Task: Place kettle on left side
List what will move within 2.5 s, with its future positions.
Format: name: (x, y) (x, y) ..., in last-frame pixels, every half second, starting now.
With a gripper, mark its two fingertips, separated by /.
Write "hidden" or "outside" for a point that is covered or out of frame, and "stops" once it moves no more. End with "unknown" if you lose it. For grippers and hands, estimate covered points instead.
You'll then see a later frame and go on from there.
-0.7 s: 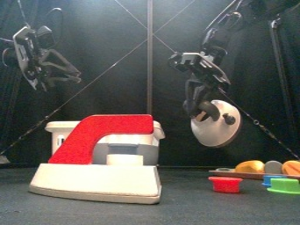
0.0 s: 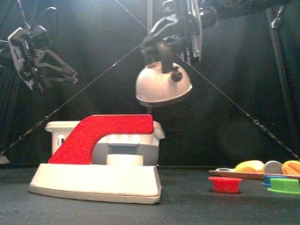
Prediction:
white toy kettle with dark handle: (163, 80) (122, 68) (54, 58) (13, 79) (3, 106) (1, 124)
left gripper: (77, 74)/(76, 81) (77, 80)/(76, 87) stops
right gripper: (144, 55)/(142, 47) (99, 30)/(98, 22) (21, 10)/(14, 3) outside outside outside

